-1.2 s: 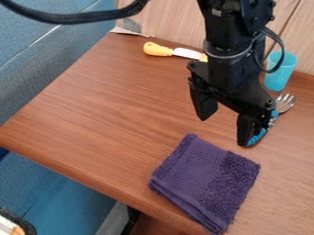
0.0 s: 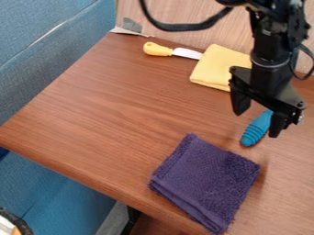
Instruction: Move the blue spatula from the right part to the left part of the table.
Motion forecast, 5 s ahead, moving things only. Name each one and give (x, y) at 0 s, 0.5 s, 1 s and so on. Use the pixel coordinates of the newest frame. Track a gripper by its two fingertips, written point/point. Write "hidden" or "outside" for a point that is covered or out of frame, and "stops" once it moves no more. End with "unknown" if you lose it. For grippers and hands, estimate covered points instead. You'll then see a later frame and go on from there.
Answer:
blue-handled fork: (268, 120) (271, 122) (274, 124) (285, 110) (262, 83) (182, 61) (125, 74) (99, 100) (105, 107) (109, 112) (109, 112)
black robot gripper: (238, 114)/(273, 136) (245, 120)/(272, 138) (252, 126)/(272, 140) (267, 112)/(284, 126) (245, 84)/(264, 99) (165, 64)/(183, 76) (105, 79)/(122, 91) (80, 106)/(96, 116) (85, 116)/(102, 125) (85, 121)/(108, 132) (78, 104)/(110, 118)

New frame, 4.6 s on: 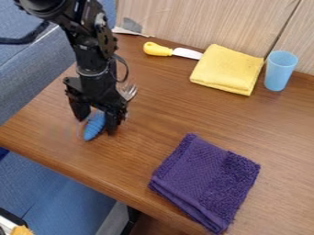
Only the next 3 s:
black robot gripper: (81, 120)/(110, 134) (78, 99)/(110, 114) (81, 83)/(115, 97) (82, 77)/(117, 91) stops

